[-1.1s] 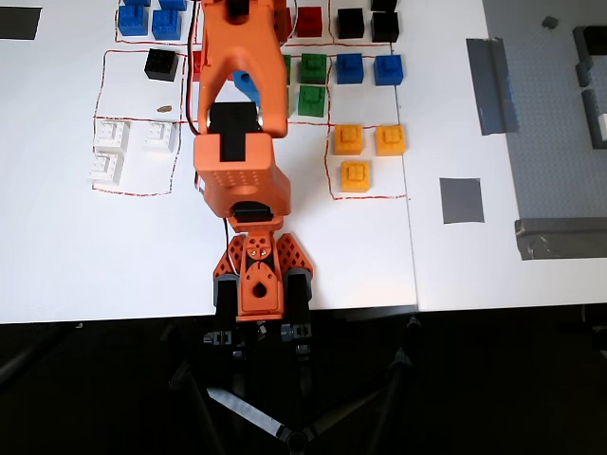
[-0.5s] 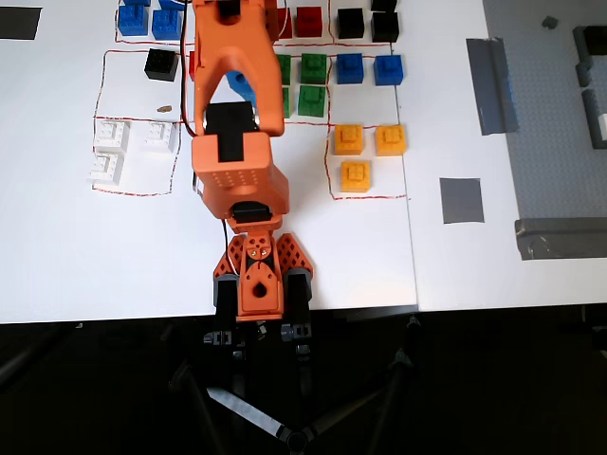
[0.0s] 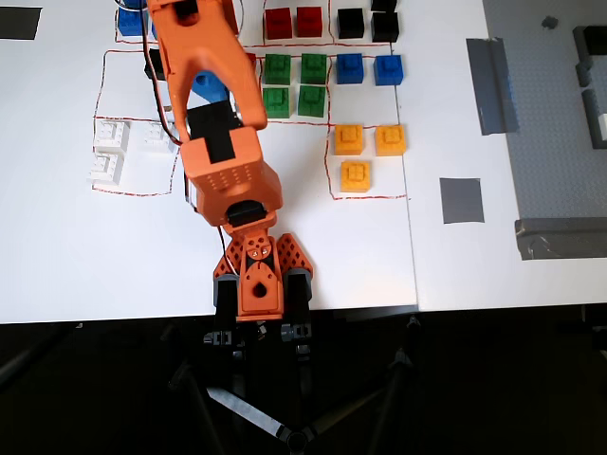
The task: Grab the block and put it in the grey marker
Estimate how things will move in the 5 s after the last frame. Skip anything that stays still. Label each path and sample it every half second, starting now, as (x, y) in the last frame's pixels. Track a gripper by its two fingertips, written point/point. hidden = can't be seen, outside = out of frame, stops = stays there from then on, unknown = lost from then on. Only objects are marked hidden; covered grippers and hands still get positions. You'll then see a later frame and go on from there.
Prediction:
orange robot gripper: (185, 63)/(220, 49) (165, 57)/(199, 42) (145, 51)/(178, 35) (135, 51)/(167, 34) (139, 58)/(171, 42) (143, 66)/(176, 51) (148, 72)/(177, 56) (149, 70)/(174, 58) (162, 65)/(187, 55) (226, 47)/(252, 45) (290, 28)/(317, 35)

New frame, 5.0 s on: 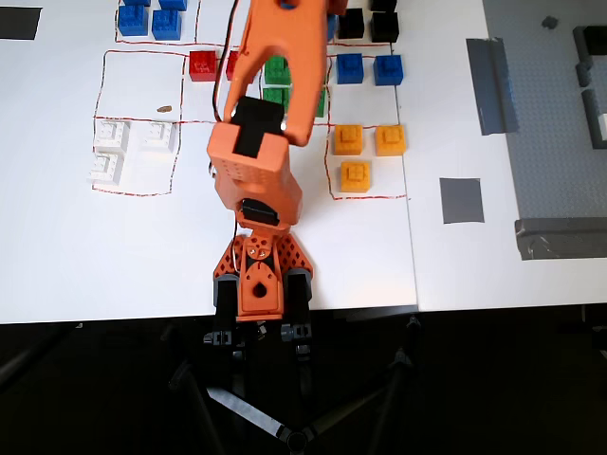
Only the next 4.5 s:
orange robot gripper: (290, 28)/(317, 35) (414, 82)/(432, 103) (470, 161)/(479, 187) (472, 181)/(479, 207) (470, 190)/(475, 218) (476, 177)/(484, 213) (414, 85)/(439, 112) (270, 47)/(305, 54) (222, 45)/(258, 42) (216, 45)/(252, 41)

